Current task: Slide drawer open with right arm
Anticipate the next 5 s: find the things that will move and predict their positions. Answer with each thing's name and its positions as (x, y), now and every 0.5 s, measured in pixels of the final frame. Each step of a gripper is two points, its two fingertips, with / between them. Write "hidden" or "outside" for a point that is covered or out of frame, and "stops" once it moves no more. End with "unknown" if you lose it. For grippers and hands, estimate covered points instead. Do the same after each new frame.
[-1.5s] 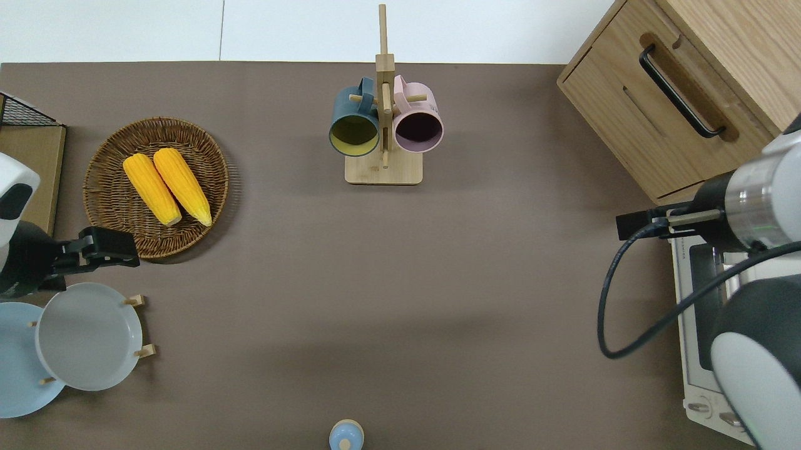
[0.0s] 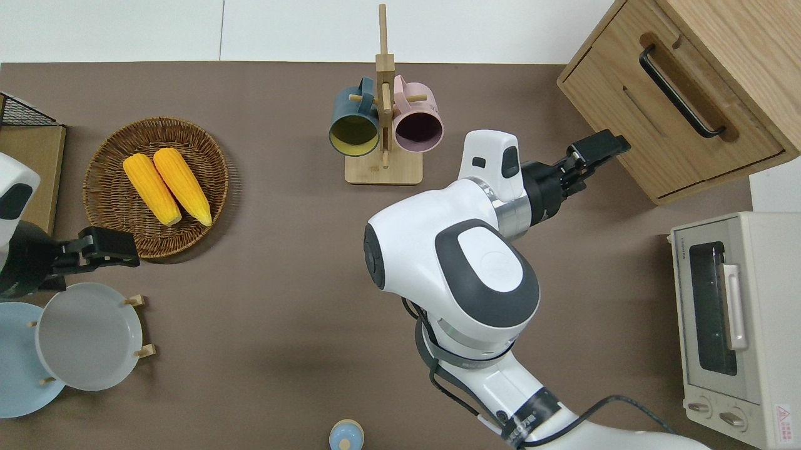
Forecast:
wooden drawer with black handle: (756, 44) (756, 44) (756, 44) (756, 44) (756, 44) (756, 44) (755, 45) (744, 52) (718, 70) (690, 92) (661, 114)
small green packet: hidden hidden hidden hidden hidden hidden hidden hidden (687, 110) (658, 132) (630, 155)
robot's right gripper: (627, 141)/(587, 178) (625, 126)/(591, 159) (661, 92)/(624, 122) (684, 75)/(645, 106) (693, 70)/(654, 99) (696, 70)/(668, 91) (689, 75)/(679, 83) (675, 83)/(668, 89) (645, 106)/(638, 111) (610, 134)/(604, 139) (580, 159)/(575, 163)

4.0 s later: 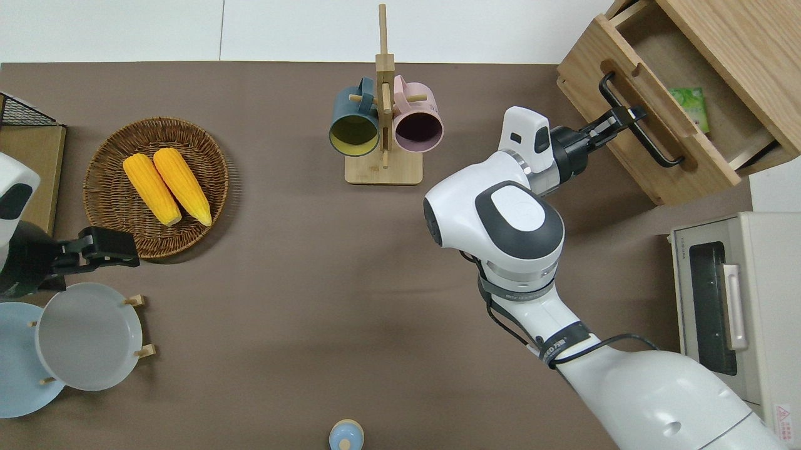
wooden drawer with black handle: (718, 70) (690, 92) (661, 114) (638, 132) (633, 135) stops
small green packet: (687, 110) (658, 132) (630, 155) (608, 173) (604, 177) stops
robot's right gripper: (645, 106)/(638, 111) (610, 134)/(604, 139) (580, 159)/(575, 163) (556, 181)/(551, 185) (553, 185)/(547, 189) (561, 188)/(544, 200) (559, 191)/(529, 211) (532, 233)/(498, 252) (541, 252)/(487, 269) (605, 267)/(534, 281) (672, 263)/(600, 270)

